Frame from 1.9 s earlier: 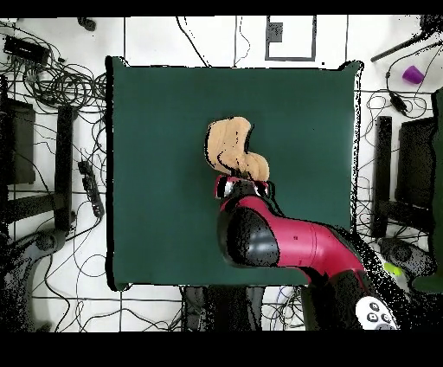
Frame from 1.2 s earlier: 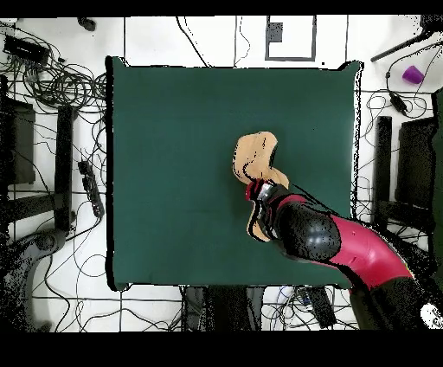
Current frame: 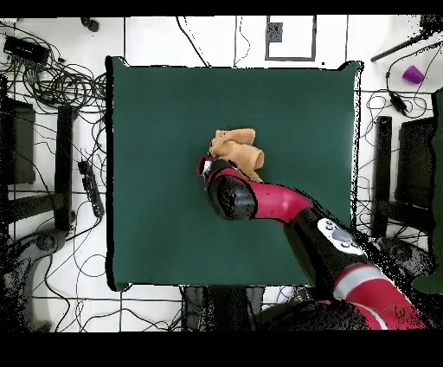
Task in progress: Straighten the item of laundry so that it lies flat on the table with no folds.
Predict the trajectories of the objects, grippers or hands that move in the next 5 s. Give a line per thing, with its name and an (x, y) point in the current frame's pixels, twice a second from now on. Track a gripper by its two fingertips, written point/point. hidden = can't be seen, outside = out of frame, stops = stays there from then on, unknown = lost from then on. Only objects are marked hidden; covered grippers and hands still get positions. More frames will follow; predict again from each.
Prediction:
tan towel: (235, 164) (235, 165) (250, 172) (284, 191) (297, 208) (296, 212) (296, 212) (295, 212) stops
gripper: (212, 156)/(212, 156) (214, 157)/(214, 157) (234, 166)/(234, 166) (288, 197)/(288, 197) (301, 219)/(301, 219) (291, 222)/(292, 222) (291, 221)/(291, 221) (286, 222)/(294, 222) (284, 221)/(296, 222) (283, 220)/(296, 221) (281, 212)/(293, 214)

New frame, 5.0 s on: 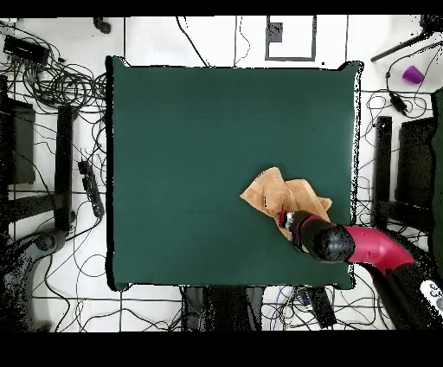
tan towel: (293, 209) (292, 208) (291, 206) (290, 203) (287, 196) (286, 191) (285, 188) (283, 180) (280, 171) stops
gripper: (281, 212)/(293, 214) (282, 210)/(293, 213) (281, 209)/(292, 211) (280, 206)/(292, 207) (275, 198)/(288, 199) (274, 193)/(287, 195) (273, 191)/(286, 193) (271, 179)/(284, 182) (271, 169)/(283, 173) (270, 159)/(283, 163) (268, 138)/(281, 143)

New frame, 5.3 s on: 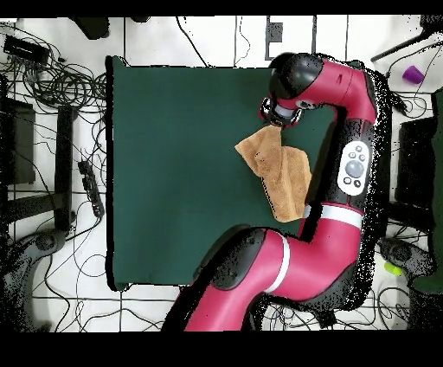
gripper: (269, 125)/(282, 130) (266, 96)/(279, 99) (250, 113)/(263, 117) (248, 140)/(261, 143) (250, 140)/(262, 143) (226, 145)/(239, 148) (223, 145)/(236, 149) (226, 144)/(238, 148) (245, 142)/(257, 146) stops

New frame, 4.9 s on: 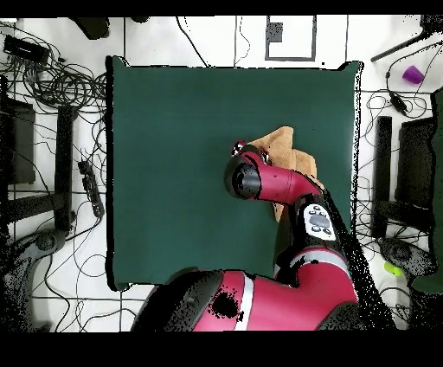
tan towel: (287, 172) (288, 173) (291, 175) (290, 174) (287, 166) (279, 148) (274, 137) (270, 134) (269, 141) (267, 139) (262, 144)
gripper: (248, 142)/(260, 147) (253, 143)/(262, 147) (259, 145)/(259, 145) (259, 143)/(259, 143) (258, 125)/(258, 125) (256, 102)/(256, 102) (249, 94)/(250, 94) (238, 104)/(238, 104) (251, 110)/(251, 110) (244, 109)/(244, 109) (235, 119)/(236, 119)

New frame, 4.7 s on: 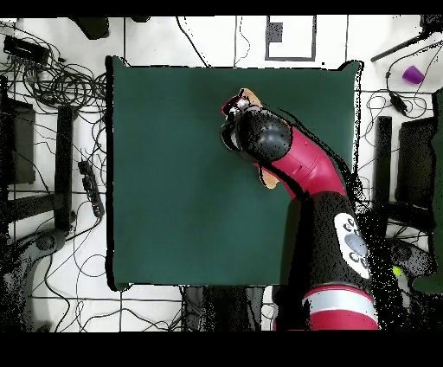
tan towel: (266, 140) (260, 146) (246, 150) (230, 145) (236, 131) (238, 126) (247, 126) (271, 125) (271, 128) (263, 128) (245, 124)
gripper: (243, 110)/(243, 110) (234, 121)/(234, 122) (225, 134)/(225, 134) (231, 134)/(232, 134) (241, 112)/(242, 112) (244, 107)/(245, 107) (259, 106)/(259, 106) (291, 107)/(291, 108) (286, 104)/(286, 104) (270, 94)/(271, 94) (234, 95)/(234, 96)

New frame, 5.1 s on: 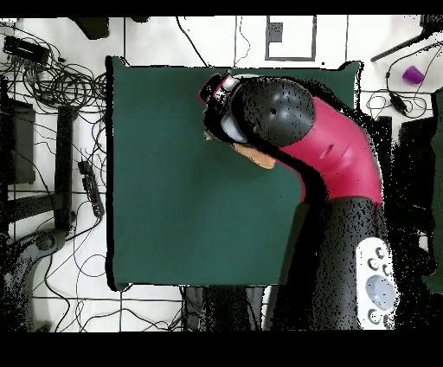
tan towel: (241, 123) (226, 126) (226, 127) (227, 128) (224, 129) (221, 127) (213, 125) (199, 122) (181, 123) (181, 122) (172, 103)
gripper: (226, 98)/(226, 99) (212, 110)/(213, 111) (234, 116)/(234, 117) (208, 134)/(208, 135) (181, 134)/(181, 134) (177, 117)/(177, 117) (167, 102)/(167, 102) (144, 92)/(145, 92) (123, 97)/(123, 98) (125, 90)/(126, 90) (127, 54)/(127, 55)

